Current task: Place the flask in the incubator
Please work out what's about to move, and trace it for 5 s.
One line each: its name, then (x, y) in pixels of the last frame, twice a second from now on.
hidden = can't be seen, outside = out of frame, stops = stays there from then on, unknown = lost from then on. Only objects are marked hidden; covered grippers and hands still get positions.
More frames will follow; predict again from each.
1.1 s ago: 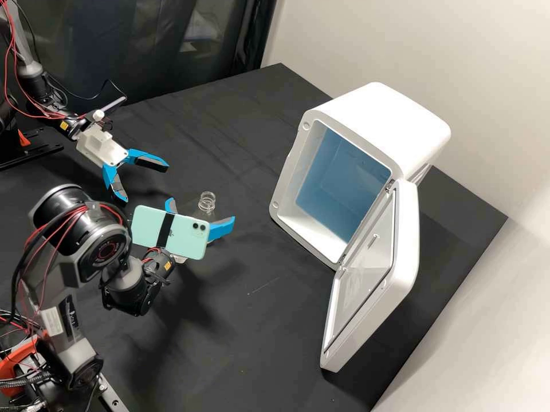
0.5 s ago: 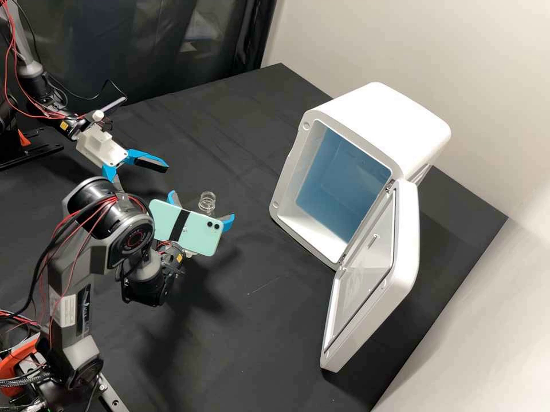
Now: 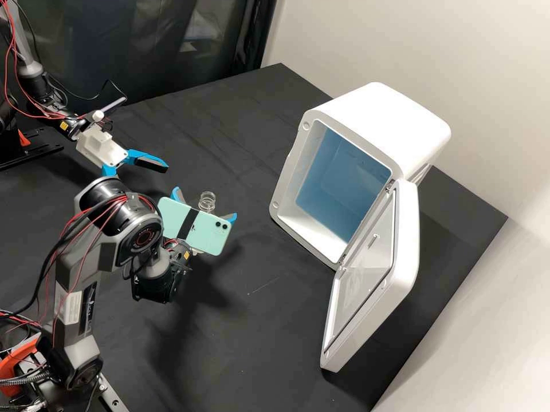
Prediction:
clear glass flask: (205, 215) (205, 215) (205, 215) (205, 215) (205, 215) (207, 215) (211, 215) (214, 215) (215, 216) (225, 218) (253, 220)
robot's right gripper: (210, 222) (216, 225) (217, 227) (217, 226) (222, 227) (222, 229) (222, 229) (222, 228) (221, 228) (251, 232) (261, 232)

